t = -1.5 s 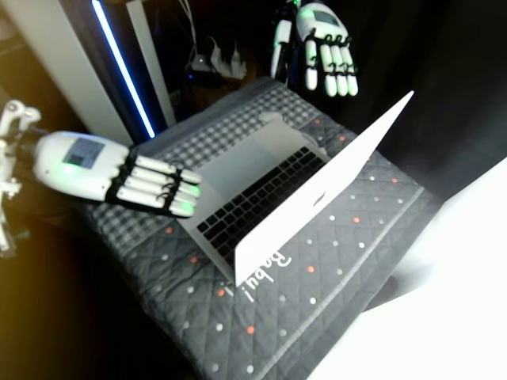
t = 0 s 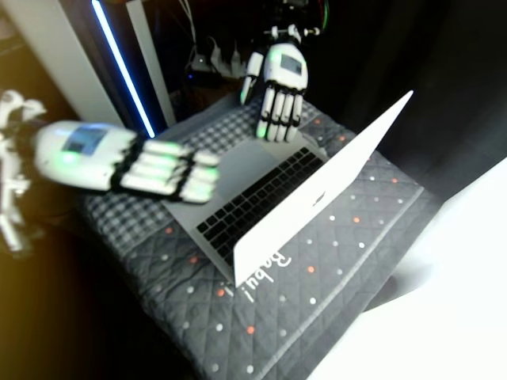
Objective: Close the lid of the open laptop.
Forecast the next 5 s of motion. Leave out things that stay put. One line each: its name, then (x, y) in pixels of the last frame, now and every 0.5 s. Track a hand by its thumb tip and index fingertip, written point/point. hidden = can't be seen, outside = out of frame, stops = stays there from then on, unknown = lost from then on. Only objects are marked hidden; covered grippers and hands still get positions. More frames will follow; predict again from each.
silver laptop: (273, 192) (273, 192) (273, 192) (273, 190) (268, 181) (257, 176) (250, 179) (253, 190) stops
left robot hand: (157, 157)/(219, 160) (198, 119)/(275, 106) (242, 119)/(338, 104) (280, 138)/(369, 154) (243, 123)/(295, 151) (202, 112)/(252, 126) (184, 134)/(227, 146) (168, 158)/(204, 169) (167, 158)/(204, 169) (160, 142)/(222, 150) (154, 126)/(227, 123)
right robot hand: (242, 102)/(260, 138) (243, 101)/(262, 136) (243, 101)/(263, 136) (243, 101)/(262, 137) (244, 101)/(263, 137) (248, 97)/(265, 130) (264, 85)/(279, 103) (299, 66)/(315, 73) (300, 65)/(314, 74) (300, 63)/(326, 70) outside

